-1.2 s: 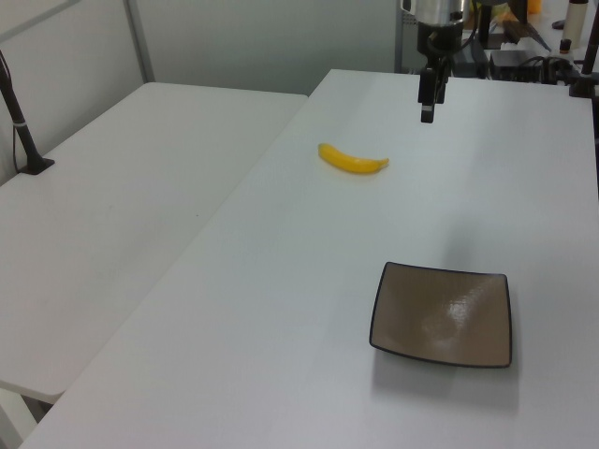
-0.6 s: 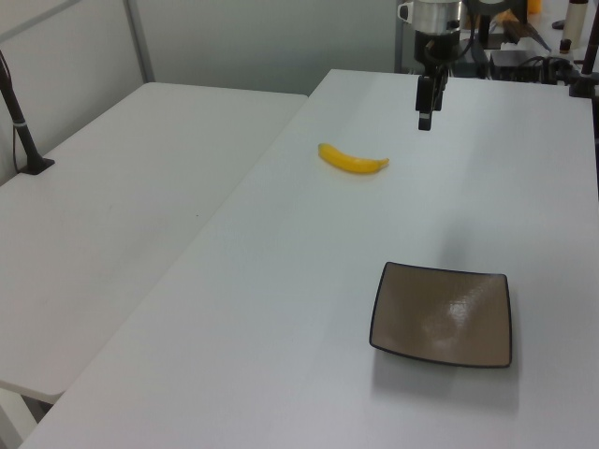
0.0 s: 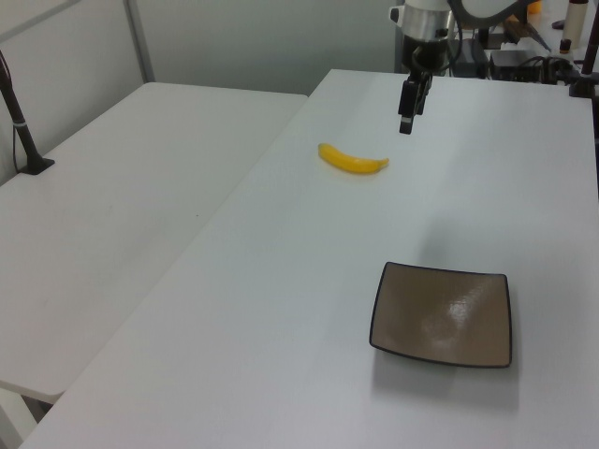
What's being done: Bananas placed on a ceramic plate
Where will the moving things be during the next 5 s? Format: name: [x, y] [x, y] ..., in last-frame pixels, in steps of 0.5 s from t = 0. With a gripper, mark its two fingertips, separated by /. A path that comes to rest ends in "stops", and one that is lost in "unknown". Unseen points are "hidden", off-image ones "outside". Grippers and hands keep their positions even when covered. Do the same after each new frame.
yellow banana: [352, 163] [352, 163] [352, 163] [352, 163] [352, 163] [352, 163] [352, 163] [352, 162] [354, 160] [353, 154] [366, 139]
gripper: [416, 115]/[404, 133] [397, 120]/[384, 137] [388, 112]/[372, 127] [384, 120]/[367, 134] [387, 128]/[368, 142] [372, 137]/[352, 149] [363, 140]/[340, 150] [360, 152]/[339, 162] [352, 161]/[344, 165] [350, 154]/[342, 157] [362, 139]/[355, 144]

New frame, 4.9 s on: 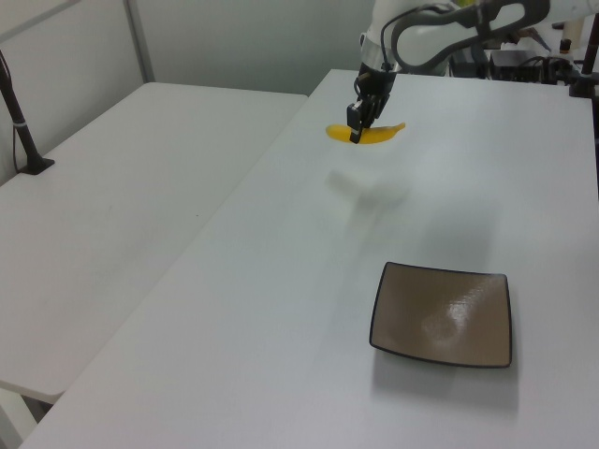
yellow banana: [365, 136] [370, 156] [387, 189] [413, 227] [438, 271] [448, 311] stops
gripper: [361, 137]/[354, 141] [369, 158]/[363, 162] [389, 194]/[385, 200] [412, 225]/[410, 233] [442, 252]/[442, 270] [440, 236]/[439, 262] [443, 193]/[448, 222] [443, 131]/[439, 151] [447, 117]/[441, 134] [447, 115]/[442, 133] [448, 112]/[443, 132]

